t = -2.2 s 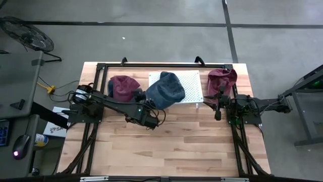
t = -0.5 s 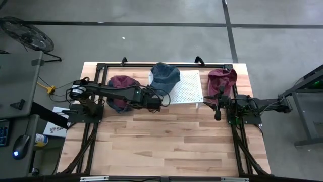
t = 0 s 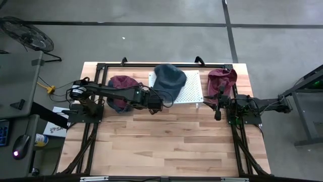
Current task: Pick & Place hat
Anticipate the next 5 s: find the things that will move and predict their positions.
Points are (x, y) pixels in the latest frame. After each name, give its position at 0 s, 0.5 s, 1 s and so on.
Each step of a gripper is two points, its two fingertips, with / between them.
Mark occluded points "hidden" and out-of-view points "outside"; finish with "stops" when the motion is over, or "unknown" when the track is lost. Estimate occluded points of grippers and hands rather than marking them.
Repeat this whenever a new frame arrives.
robot's left gripper: (151, 95)/(151, 95) (147, 93)/(147, 93) (142, 91)/(142, 91) (151, 110)/(151, 110) (168, 109)/(168, 110) (179, 102)/(179, 102) (184, 95)/(184, 95) (180, 94)/(180, 94) (169, 100)/(169, 100) (173, 106)/(173, 106) (174, 104)/(174, 104)

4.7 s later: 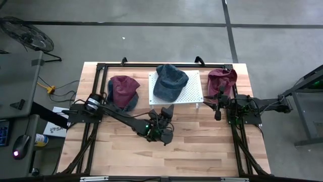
robot's left gripper: (173, 104)/(173, 104) (173, 104)/(173, 104) (173, 103)/(173, 102) (169, 110)/(172, 105) (163, 105)/(166, 101) (161, 103)/(165, 99) (160, 100)/(163, 96) (164, 97)/(164, 97) (164, 97)/(164, 97) (168, 100)/(168, 99) (166, 111)/(170, 107)

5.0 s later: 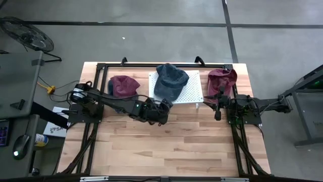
robot's left gripper: (166, 111)/(170, 107) (162, 107)/(165, 102) (161, 102)/(165, 98) (164, 100)/(167, 95) (165, 97)/(166, 97) (164, 96)/(164, 96) (165, 96)/(165, 96) (163, 99)/(163, 99) (163, 100)/(163, 100) stops

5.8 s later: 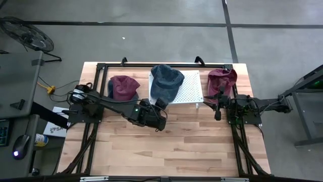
robot's left gripper: (161, 107)/(166, 102) (152, 99)/(155, 93) (138, 90)/(142, 84) (131, 83)/(137, 80) (128, 73)/(137, 74) (123, 77)/(130, 82) (124, 87)/(129, 93) (119, 96)/(123, 103) (122, 100)/(124, 107) (120, 114)/(120, 122) (120, 109)/(121, 117)

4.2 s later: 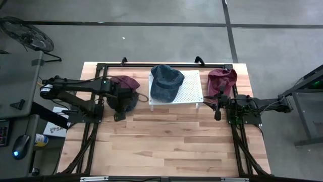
maroon cap: (124, 91) (124, 91) (124, 91) (124, 93) (125, 99) (131, 105) (140, 108) (134, 109) (129, 111) (132, 117) (132, 119)
blue baseball cap: (123, 96) (123, 96) (123, 96) (123, 97) (123, 103) (130, 111) (139, 116) (135, 112) (136, 110) (147, 132) (156, 143)
robot's left gripper: (121, 110)/(123, 117) (120, 114)/(120, 121) (121, 111)/(122, 118) (120, 114)/(121, 119) (121, 120)/(121, 121) (127, 118)/(127, 118) (127, 103)/(127, 103) (117, 101)/(117, 101) (127, 101)/(127, 101) (142, 122)/(142, 122) (149, 138)/(149, 138)

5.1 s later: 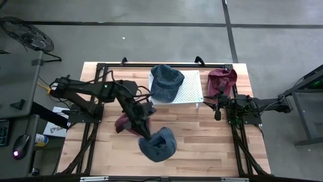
blue baseball cap: (158, 145) (160, 149) (159, 144) (171, 113) (158, 117) (157, 117) (160, 113) (163, 110) (160, 121) (153, 123) (152, 127)
robot's left gripper: (150, 140)/(150, 140) (155, 142)/(155, 142) (154, 133)/(154, 133) (163, 103)/(163, 103) (151, 105)/(151, 105) (140, 105)/(140, 105) (140, 102)/(140, 102) (147, 99)/(147, 99) (150, 108)/(150, 108) (139, 109)/(139, 109) (137, 114)/(137, 114)
robot's right gripper: (203, 102)/(203, 98) (203, 102)/(203, 98) (203, 102)/(203, 98) (203, 102)/(203, 98) (203, 102)/(203, 98) (203, 102)/(204, 97) (207, 98)/(206, 95) (209, 89)/(209, 86) (194, 88)/(195, 84) (191, 88)/(191, 83) (180, 94)/(179, 88)

